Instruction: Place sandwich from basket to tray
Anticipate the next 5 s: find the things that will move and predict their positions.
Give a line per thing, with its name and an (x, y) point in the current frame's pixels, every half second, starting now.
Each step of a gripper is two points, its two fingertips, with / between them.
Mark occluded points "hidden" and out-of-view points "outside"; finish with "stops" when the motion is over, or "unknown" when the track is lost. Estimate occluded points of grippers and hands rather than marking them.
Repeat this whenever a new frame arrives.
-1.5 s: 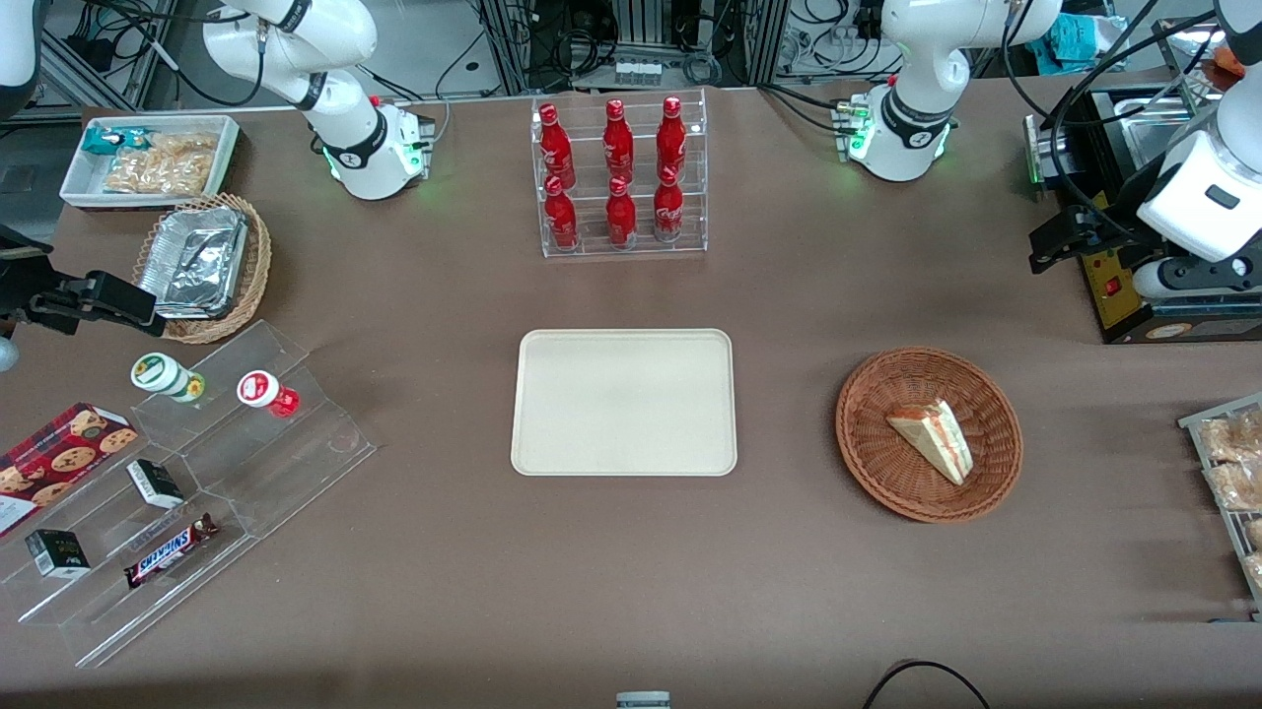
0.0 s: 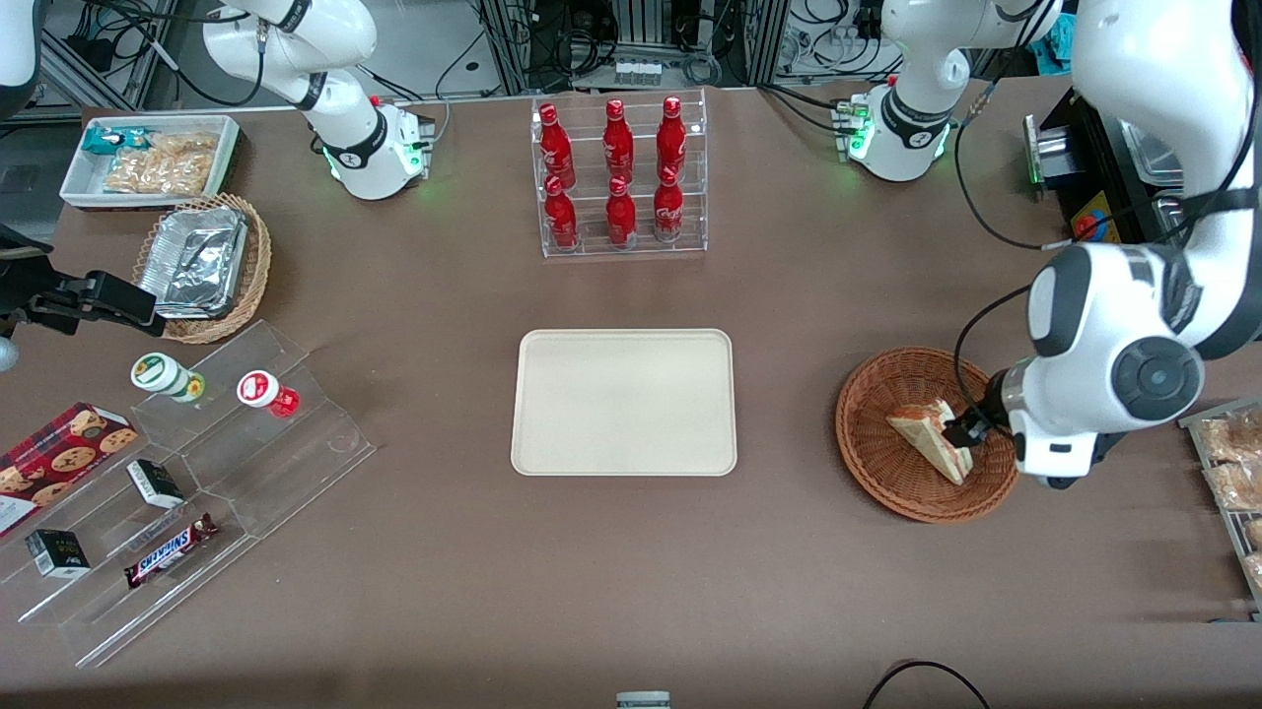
wrapped triangular sandwich: (933, 437) (933, 437) (933, 437) (931, 439) (856, 435) (734, 426) (652, 406) (630, 403) stops
gripper: (952, 425)/(996, 384) (929, 443)/(967, 403) (915, 438)/(950, 401) (923, 430)/(934, 417) (863, 419)/(875, 411) (714, 397)/(729, 393) (634, 373)/(648, 373) (626, 378)/(642, 379) (621, 386)/(670, 384) (767, 402)/(832, 393) (915, 352)/(986, 344)

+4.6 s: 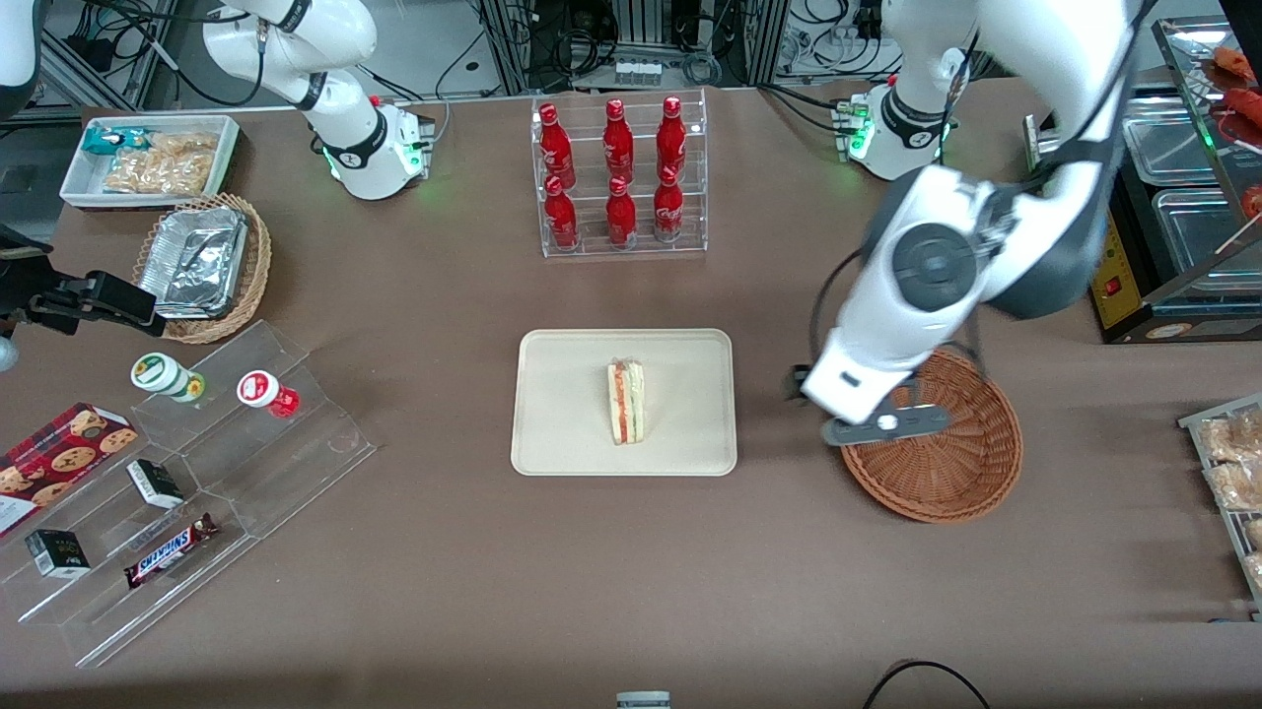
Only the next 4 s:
gripper: (801, 399)/(867, 390) (940, 337)/(1012, 330) (996, 296)/(1074, 289) (1005, 296)/(1085, 289) (1005, 296)/(1086, 289) (1005, 297)/(1085, 290) (1008, 301)/(1087, 294) stops

